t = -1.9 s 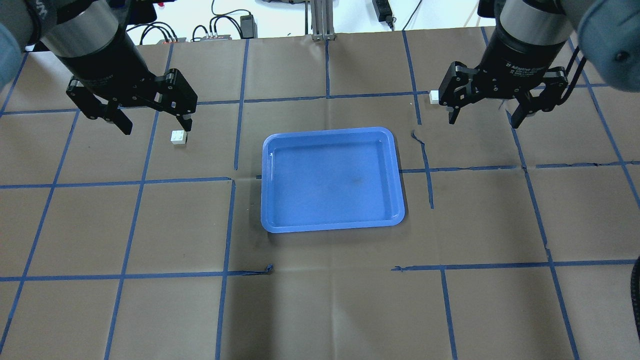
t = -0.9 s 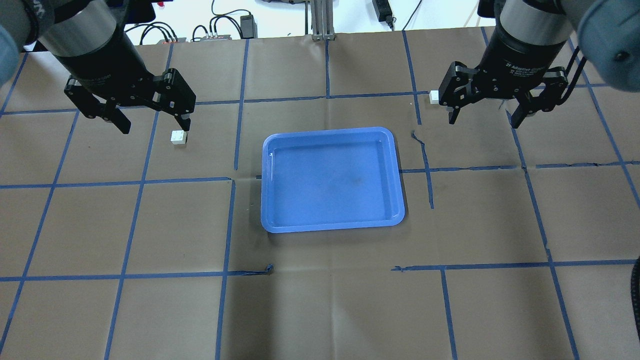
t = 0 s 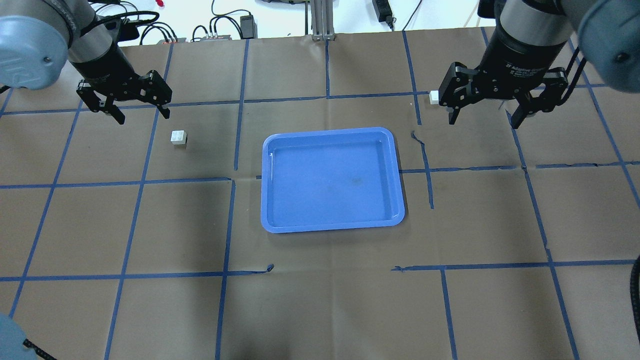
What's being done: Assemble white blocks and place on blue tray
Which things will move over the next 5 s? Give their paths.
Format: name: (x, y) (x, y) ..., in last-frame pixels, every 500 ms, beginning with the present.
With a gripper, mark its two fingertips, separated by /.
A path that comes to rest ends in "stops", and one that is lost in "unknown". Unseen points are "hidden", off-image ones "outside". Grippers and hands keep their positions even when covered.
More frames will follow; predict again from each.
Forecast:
white block: (179, 138) (179, 138) (179, 138) (179, 137) (181, 133) (218, 138) (268, 153) (307, 168) (320, 181) hidden hidden
robot's left gripper: (124, 121)/(166, 115) (149, 121)/(184, 117) (159, 132)/(191, 128) (167, 139)/(189, 137) (172, 133)/(183, 132) (216, 138)/(227, 142) (272, 146)/(279, 156) (305, 160)/(306, 171) (319, 176)/(320, 188) (325, 186)/(327, 198) (325, 175)/(328, 203)
robot's right gripper: (453, 120)/(510, 124) (454, 119)/(510, 123) (453, 120)/(509, 118) (454, 116)/(497, 94) (459, 100)/(476, 65) (473, 65)/(470, 31) (467, 69)/(458, 39) (456, 81)/(448, 53) (449, 92)/(443, 65) (443, 102)/(438, 76) (441, 105)/(436, 82)

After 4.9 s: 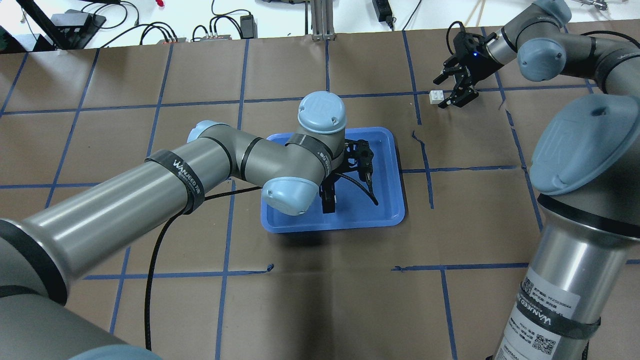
white block: (436, 97) (436, 96) (437, 93) (430, 95) (419, 99) (398, 117) (365, 153) (348, 175) (345, 182) (342, 188) (341, 192)
robot's left gripper: (325, 179)/(328, 202) (321, 158)/(326, 192) (263, 144)/(281, 182) (188, 127)/(230, 149) (162, 109)/(215, 113) (154, 105)/(208, 105) stops
robot's right gripper: (441, 105)/(436, 82) (440, 103)/(436, 85) (439, 96)/(437, 87) (443, 80)/(441, 70) (424, 96)/(422, 85) (389, 134)/(388, 122) (361, 167)/(361, 155) (348, 184)/(349, 172) (345, 193)/(345, 180) (343, 193)/(343, 181) (343, 198)/(343, 186)

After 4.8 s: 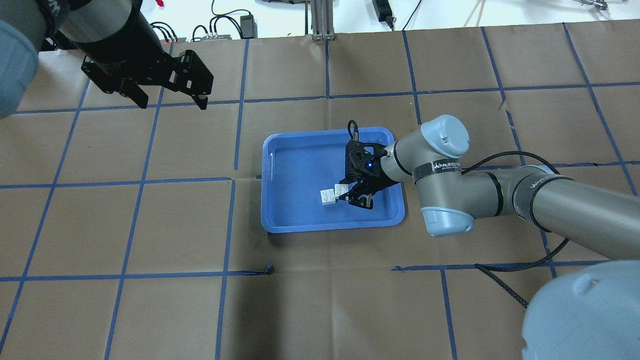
robot's right gripper: (343, 196)/(343, 184) (343, 199)/(343, 186) (341, 200)/(341, 188) (340, 201)/(340, 188) (340, 202)/(340, 189) (340, 203)/(340, 190) (340, 204)/(340, 190) (341, 207)/(341, 186) (342, 206)/(344, 178) (348, 190)/(358, 160) (368, 166)/(392, 143)

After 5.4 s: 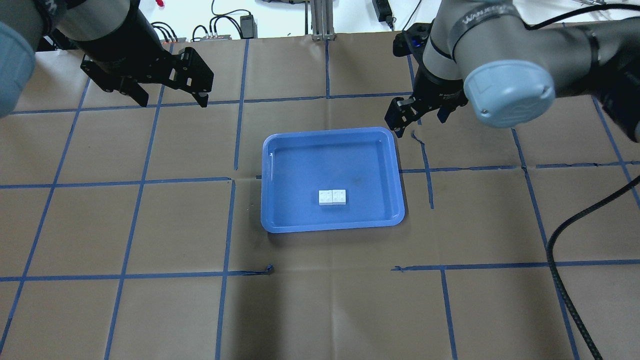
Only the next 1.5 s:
robot's right gripper: (399, 134)/(438, 121) (438, 116)/(489, 114) (446, 111)/(500, 111) (447, 112)/(501, 112)

